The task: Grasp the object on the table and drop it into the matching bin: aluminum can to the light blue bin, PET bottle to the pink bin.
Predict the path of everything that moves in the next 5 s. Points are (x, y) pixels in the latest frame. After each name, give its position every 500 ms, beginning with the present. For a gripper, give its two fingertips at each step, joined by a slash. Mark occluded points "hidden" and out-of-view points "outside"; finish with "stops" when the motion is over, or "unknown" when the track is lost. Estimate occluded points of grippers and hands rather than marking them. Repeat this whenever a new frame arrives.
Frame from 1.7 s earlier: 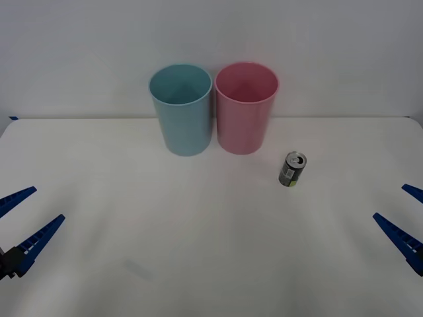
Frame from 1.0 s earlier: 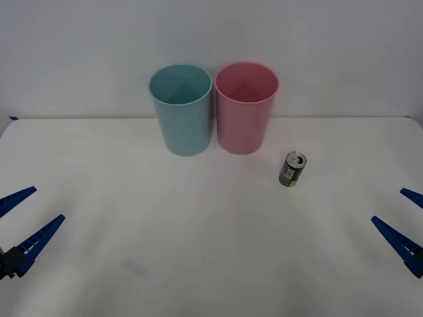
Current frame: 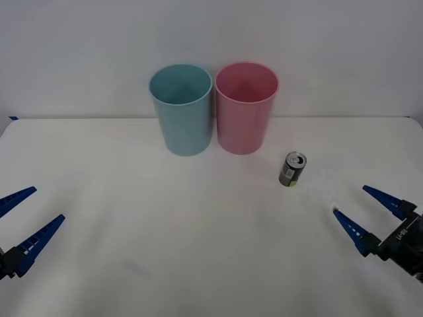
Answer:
black aluminum can: (292, 169) (292, 169) (292, 169) (292, 169) (292, 169) (292, 169) (295, 169) (297, 168) (301, 165) (303, 157) (286, 133)
robot's right gripper: (339, 211)/(365, 190) (322, 202)/(351, 185) (305, 193)/(336, 178) (290, 186)/(321, 171) (277, 175)/(306, 162) (275, 172)/(304, 159) (285, 167)/(295, 162) (289, 165)/(291, 164) (295, 161)/(297, 160) (295, 153)/(297, 152) (288, 132)/(290, 131)

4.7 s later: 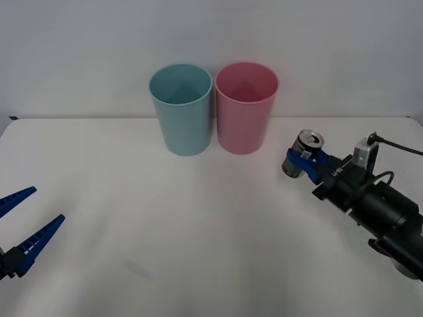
black aluminum can: (303, 154) (278, 123) (253, 92) (228, 62) (205, 46) (191, 45) (183, 45) (185, 69) (186, 114) (184, 114) (182, 114)
robot's right gripper: (293, 148)/(295, 147) (282, 120)/(284, 119) (253, 81)/(254, 80) (217, 57)/(219, 55) (196, 41)/(198, 40) (182, 39)/(184, 38) (175, 38)/(178, 38) (163, 41)/(191, 32) (163, 45)/(199, 32) (184, 65)/(218, 48) (219, 96)/(249, 73)

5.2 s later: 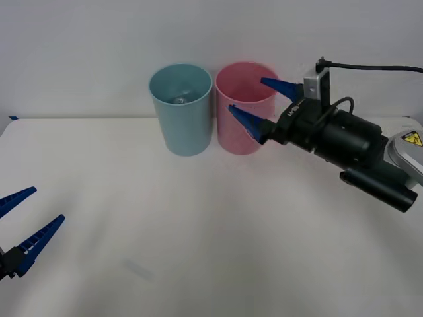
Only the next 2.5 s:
robot's right gripper: (234, 108)/(262, 84) (270, 137)/(296, 109) (301, 166)/(328, 139) (341, 185)/(369, 158) (364, 205)/(392, 178) (384, 221)/(412, 194)

